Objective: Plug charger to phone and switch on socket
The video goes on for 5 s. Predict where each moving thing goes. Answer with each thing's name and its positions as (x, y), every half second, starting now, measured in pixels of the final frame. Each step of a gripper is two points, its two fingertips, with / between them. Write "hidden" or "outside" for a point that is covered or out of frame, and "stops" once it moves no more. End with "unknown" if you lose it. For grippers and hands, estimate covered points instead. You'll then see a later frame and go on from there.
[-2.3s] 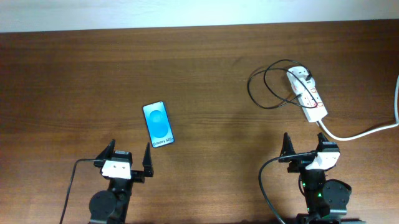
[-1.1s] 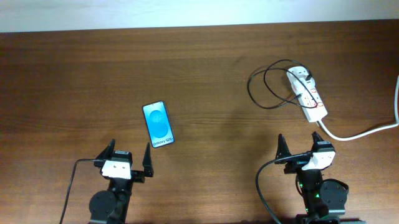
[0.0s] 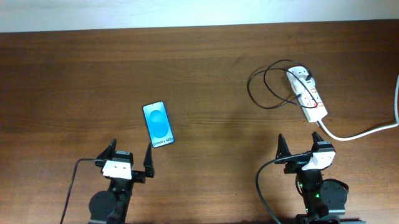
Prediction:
robot's left gripper: (116, 140)/(149, 144) (110, 145)/(145, 150) (109, 134)/(145, 138) (110, 129)/(146, 134) (114, 132)/(149, 135) (122, 139)/(155, 142) (137, 147)/(167, 147) (140, 144)/(169, 136) (145, 129)/(171, 121) (144, 125)/(168, 118) (146, 131)/(166, 125)

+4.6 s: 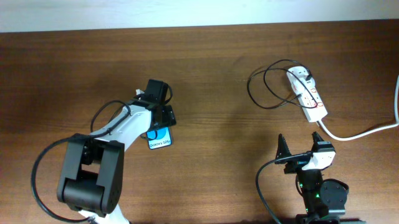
blue-screen smartphone: (157, 126) (156, 131) (150, 129) (148, 141) (155, 148) (176, 143) (190, 147) (197, 144) (200, 142) (194, 141) (177, 132)
robot's left gripper: (143, 129)/(168, 122) (146, 134)/(167, 129) (140, 131)/(162, 125) (134, 144)/(158, 136) (145, 151)/(170, 144) (166, 147)/(189, 137) (183, 153)/(204, 142) (193, 148)/(210, 133) (194, 148)/(211, 133) (189, 145)/(206, 131) (163, 142)/(185, 131)

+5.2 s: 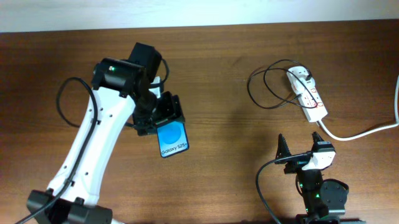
blue-screen smartphone: (168, 126) (156, 128) (154, 130) (160, 131) (164, 131) (165, 130) (166, 129) (166, 128) (167, 128) (170, 127) (178, 121)
robot's left gripper: (160, 131)/(184, 121) (144, 132)/(171, 122) (141, 135)/(166, 121) (151, 138)/(174, 121) (154, 139)/(176, 122) (154, 138)/(176, 122) (155, 137)/(177, 120) (156, 135)/(178, 119) (158, 136)/(179, 120) (161, 133)/(182, 117) (170, 129)/(189, 110)
robot's right gripper: (281, 135)/(313, 133) (281, 135)/(313, 133) (281, 135)/(313, 133) (281, 135)/(313, 133) (281, 135)/(313, 133) (281, 135)/(313, 133) (276, 137)/(305, 133) (248, 164)/(258, 153) (249, 166)/(261, 164) (244, 157)/(256, 164) (247, 149)/(257, 146)

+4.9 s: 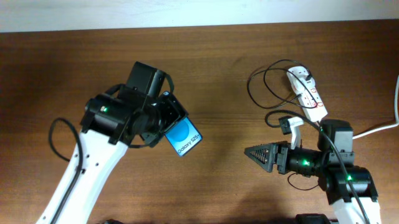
blue-screen smartphone: (174, 124) (194, 110) (195, 109) (196, 109) (196, 110) (198, 108) (202, 105) (204, 118) (206, 131) (203, 134) (199, 137)
robot's left gripper: (165, 132)/(184, 113) (190, 118)/(206, 98) (195, 118)/(209, 97) (196, 118)/(211, 97) (195, 122)/(214, 94) (197, 116)/(211, 100) (199, 111)/(208, 101) (204, 100)/(208, 93) (158, 108)/(177, 83) (115, 123)/(141, 112) (121, 144)/(139, 126)
robot's right gripper: (246, 151)/(256, 149) (224, 139)/(238, 131) (199, 121)/(215, 113) (204, 114)/(207, 113) (203, 113)/(204, 113) (203, 113)/(204, 113) (207, 112)/(207, 112) (210, 104)/(210, 104) (208, 133)/(208, 133) (212, 138)/(212, 139) (203, 139)/(204, 140)

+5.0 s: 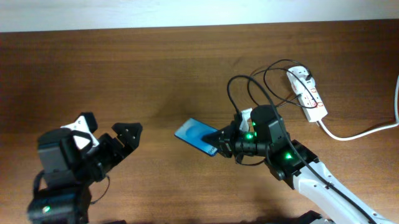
blue-screen smartphone: (199, 137) (191, 131) (190, 120) (183, 121) (180, 120) (180, 120) (174, 122) (169, 134) stops
robot's left gripper: (121, 144)/(139, 126) (147, 126)/(154, 109) (175, 125)/(178, 109) (181, 123)/(181, 109) (183, 116)/(183, 108) (184, 114)/(184, 114) (174, 114)/(174, 114) (172, 125)/(172, 125) stops
robot's right gripper: (203, 139)/(204, 140) (195, 133)/(195, 133) (192, 123)/(192, 124) (187, 121)/(187, 121) (182, 125)/(183, 125) (183, 123)/(184, 131) (191, 127)/(199, 137) (234, 120)/(248, 132) (275, 109)/(286, 123) (286, 100)/(295, 113) (290, 103)/(293, 107)

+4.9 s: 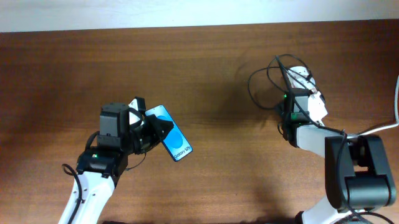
blue-screen smartphone: (168, 133) (168, 133) (173, 121) (181, 110) (188, 116) stops
black charger cable: (285, 83) (281, 89) (266, 118) (254, 145) (249, 152) (244, 149) stops
robot's left gripper: (171, 125)/(171, 125) (171, 125)/(171, 125) (174, 121)/(175, 121) (187, 99)/(187, 99) (196, 107)/(196, 107) stops
robot's right gripper: (289, 102)/(294, 108) (283, 109)/(283, 109) (277, 124)/(277, 124) (246, 159)/(246, 159) (222, 175)/(222, 174) (210, 168)/(210, 168) (206, 173)/(207, 173) stops

